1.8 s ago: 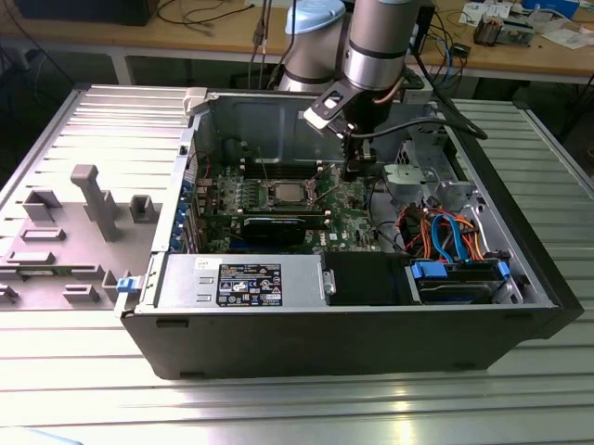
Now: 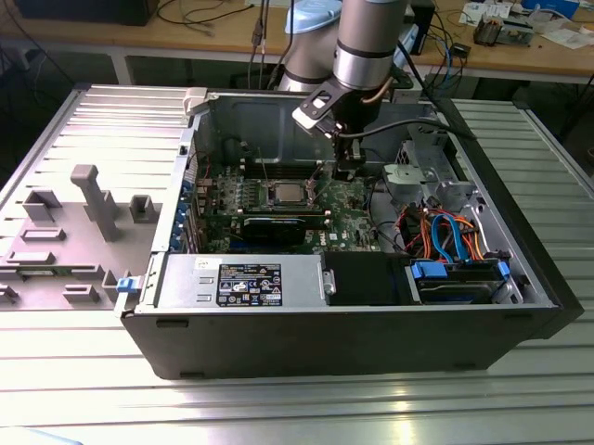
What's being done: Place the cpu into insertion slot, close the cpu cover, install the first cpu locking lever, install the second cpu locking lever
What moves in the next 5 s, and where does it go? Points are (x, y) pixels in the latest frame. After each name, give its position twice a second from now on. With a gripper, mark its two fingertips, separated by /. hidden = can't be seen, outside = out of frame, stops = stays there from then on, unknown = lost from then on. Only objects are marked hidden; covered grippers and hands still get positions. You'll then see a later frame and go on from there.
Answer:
metal CPU socket cover: (316, 181) (315, 180) (314, 180) (312, 180) (311, 179) (310, 179) (309, 179) (308, 179) (297, 186) (290, 191) (290, 191)
metal CPU locking lever: (322, 189) (321, 189) (320, 189) (319, 188) (317, 187) (315, 187) (313, 186) stops
gripper: (340, 178)/(340, 178) (338, 178)/(338, 178) (336, 178)/(336, 178) (333, 178)/(333, 178) (330, 178)/(330, 178) (326, 178)/(326, 178) (323, 178)/(323, 178) (321, 178)/(321, 178) (319, 178)/(319, 178) stops

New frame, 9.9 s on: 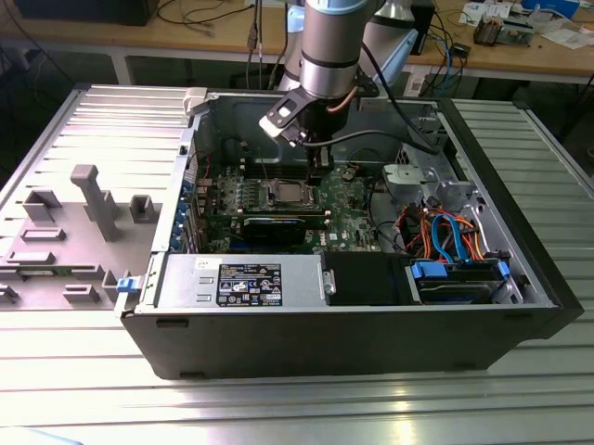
metal CPU locking lever: (307, 186) (307, 187) (306, 187) (305, 187) (304, 187) (304, 187) (303, 187) (301, 189) (299, 190) (297, 191) (294, 192)
gripper: (314, 184)/(313, 184) (312, 185)/(312, 184) (311, 185)/(311, 185) (310, 186)/(310, 186) (309, 187)/(309, 187) (309, 188)/(309, 187) (308, 188)/(308, 188) (303, 189)/(303, 189) (298, 189)/(298, 189) (295, 189)/(295, 189) (292, 189)/(292, 189)

